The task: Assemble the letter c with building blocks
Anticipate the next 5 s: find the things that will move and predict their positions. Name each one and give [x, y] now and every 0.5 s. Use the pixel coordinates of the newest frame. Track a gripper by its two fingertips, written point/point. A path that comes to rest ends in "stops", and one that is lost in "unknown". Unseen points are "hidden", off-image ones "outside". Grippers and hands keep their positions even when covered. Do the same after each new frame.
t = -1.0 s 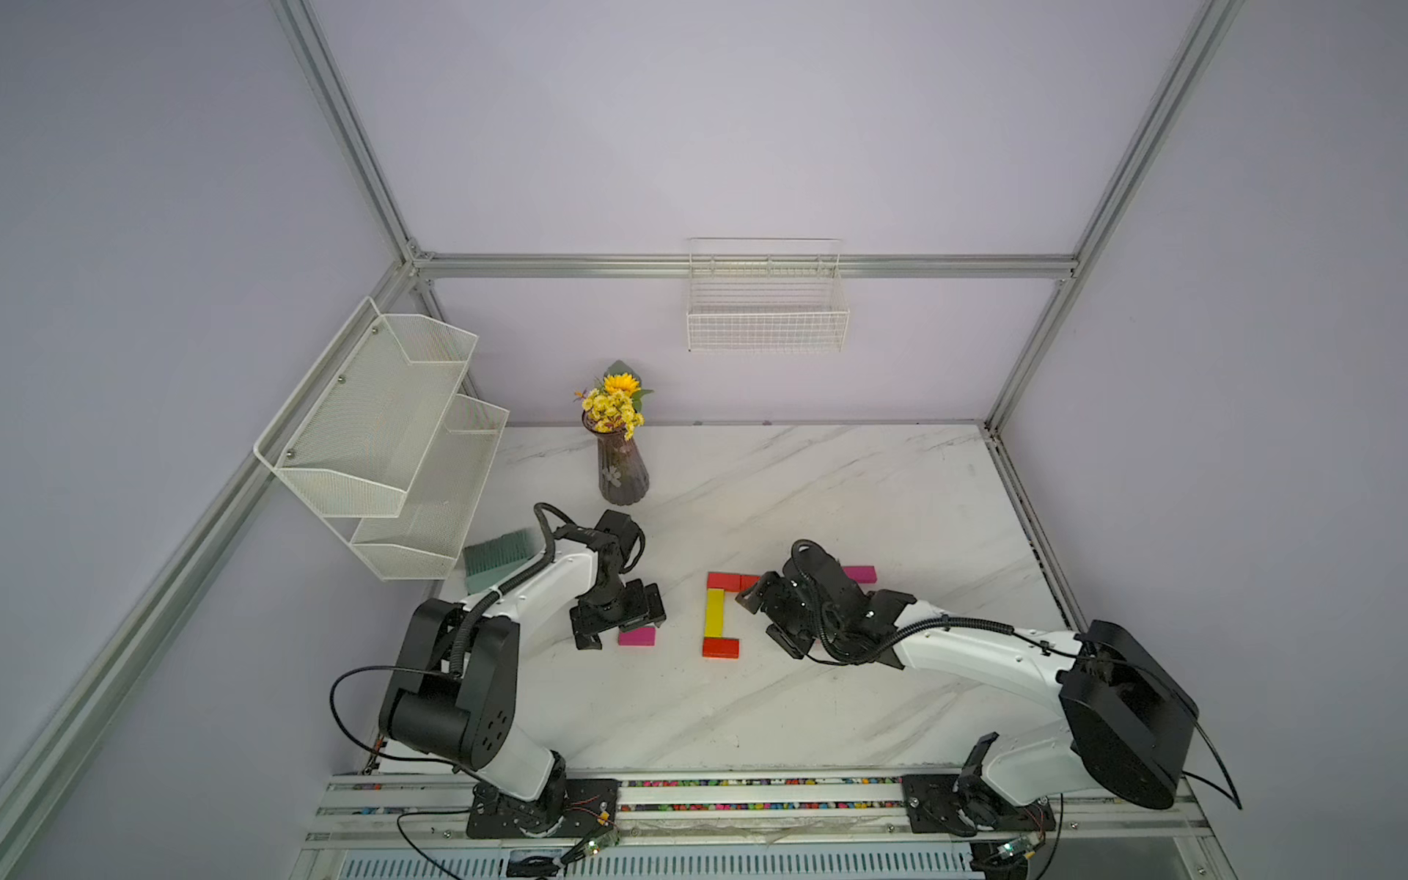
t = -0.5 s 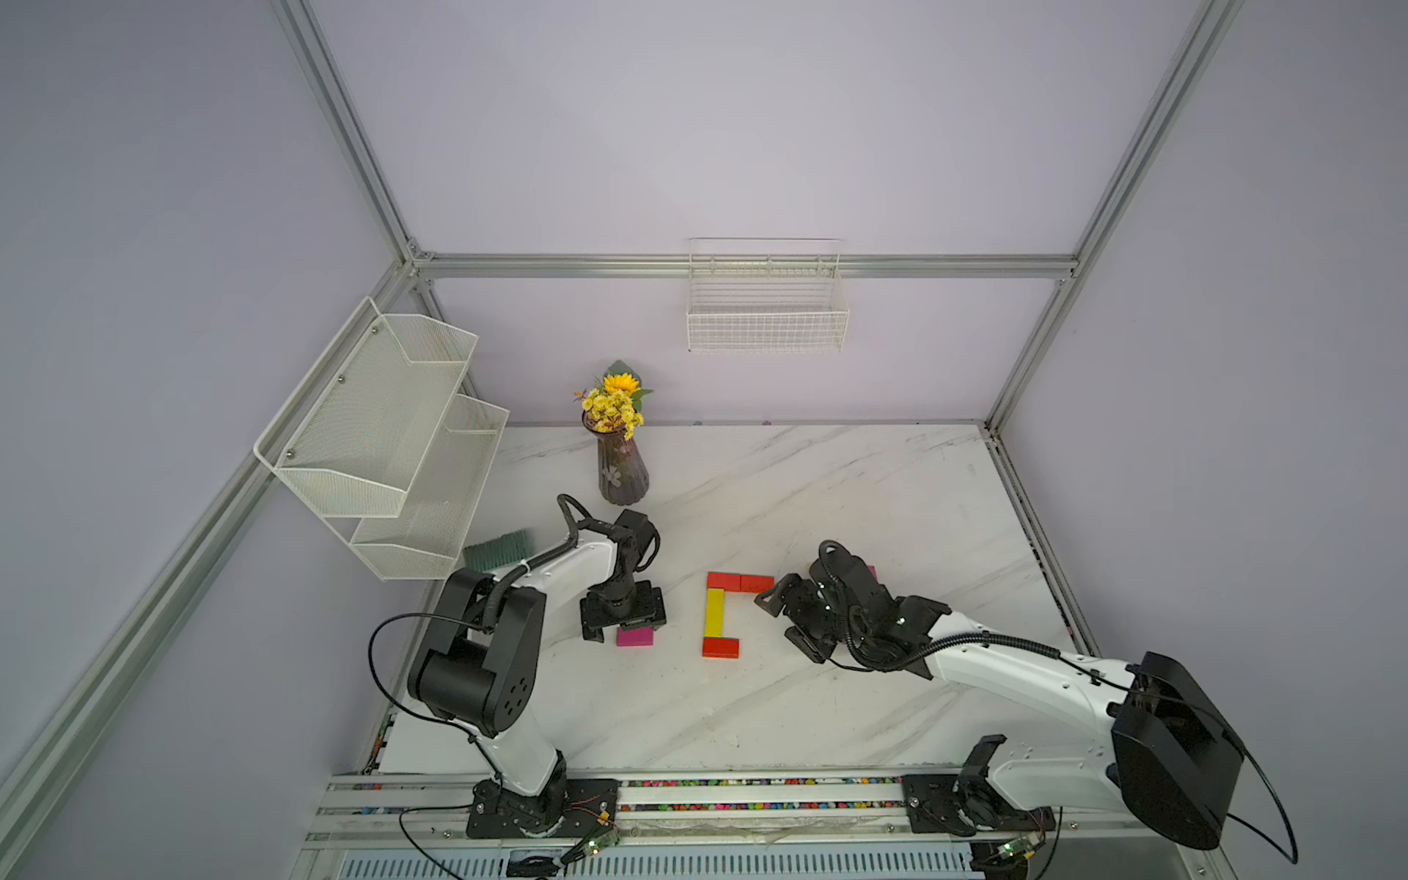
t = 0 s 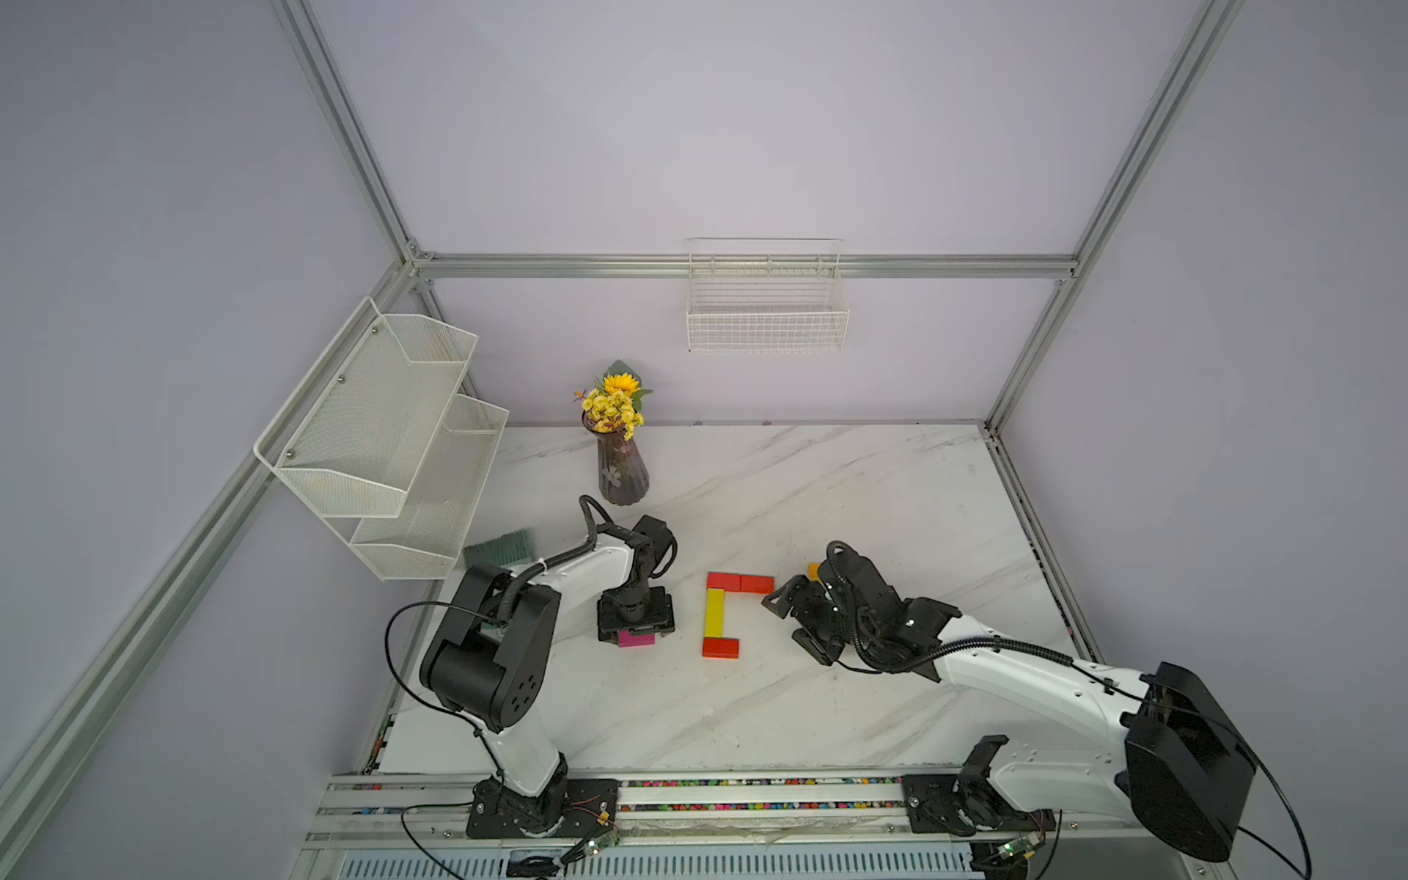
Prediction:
magenta block: [636, 636] [688, 620] [739, 605] [772, 634] [772, 645] stops
robot's left gripper: [620, 641]/[662, 636] [624, 637]/[657, 631] [727, 605]/[762, 604] [756, 634]/[790, 635] [757, 646]/[790, 648] [755, 653]/[794, 653] [744, 628]/[796, 619] [641, 610]/[693, 581] [619, 642]/[669, 609] [630, 647]/[677, 613] [635, 644]/[681, 609]
robot's right gripper: [765, 601]/[793, 634] [780, 597]/[808, 630] [813, 607]/[843, 638] [826, 631]/[857, 663] [827, 631]/[858, 663] [826, 632]/[857, 664] [823, 632]/[854, 663] [784, 621]/[819, 647] [766, 636]/[803, 658] [753, 628]/[790, 650] [746, 628]/[783, 649]

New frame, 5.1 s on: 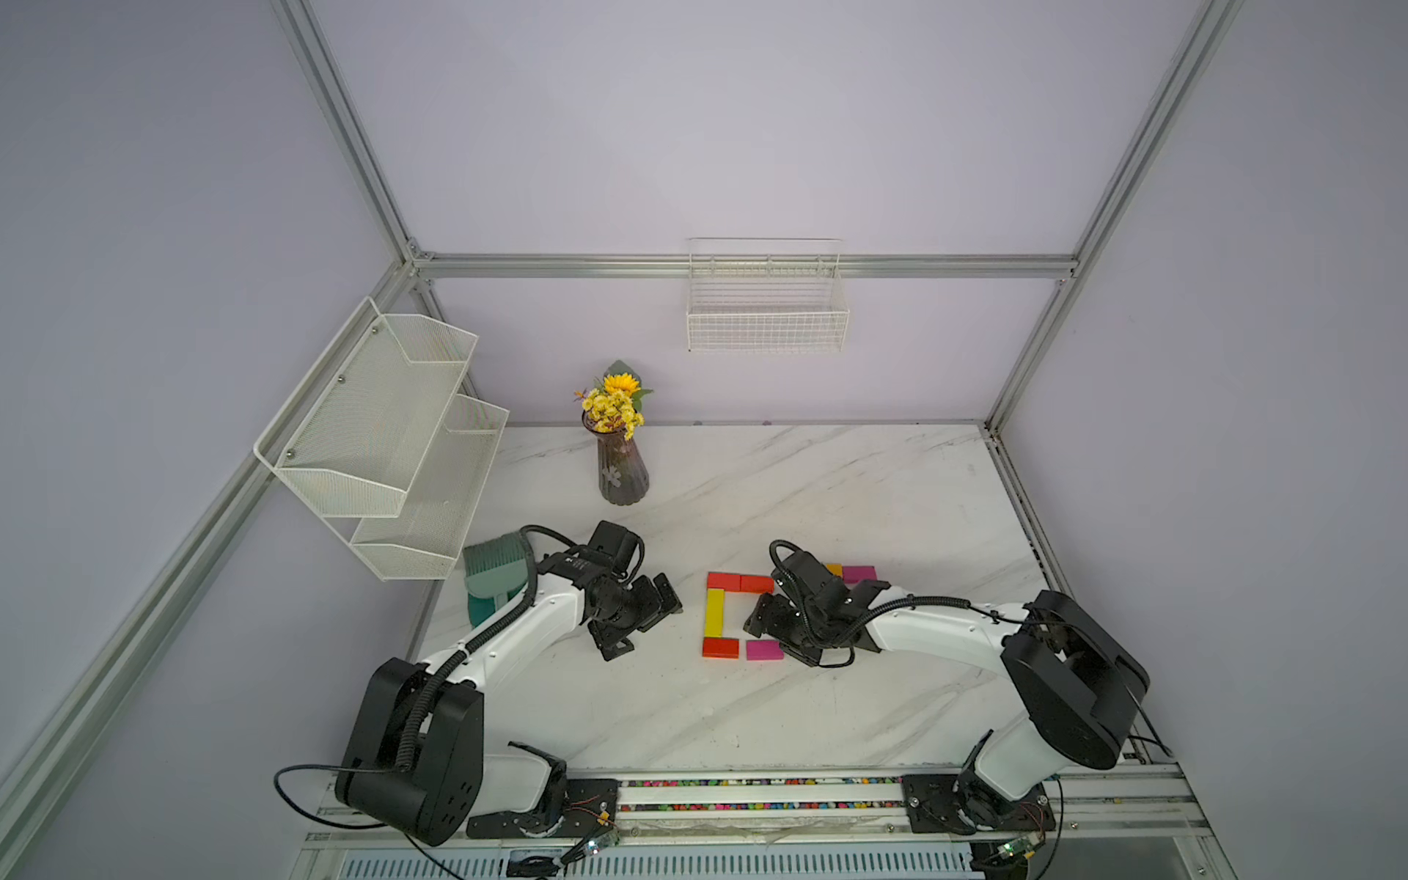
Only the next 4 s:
robot's left gripper: [635, 645]/[681, 610] [637, 643]/[681, 608] [639, 645]/[683, 609] [639, 644]/[683, 609] [640, 644]/[684, 608] [640, 644]/[684, 608] [642, 617]/[686, 582] [597, 527]/[650, 504] [528, 568]/[587, 552]
robot's right gripper: [745, 627]/[782, 649] [742, 627]/[779, 648] [745, 633]/[781, 654] [743, 635]/[779, 657] [739, 636]/[775, 657] [737, 635]/[773, 657] [742, 615]/[780, 642] [841, 473]/[883, 503] [917, 522]/[969, 542]

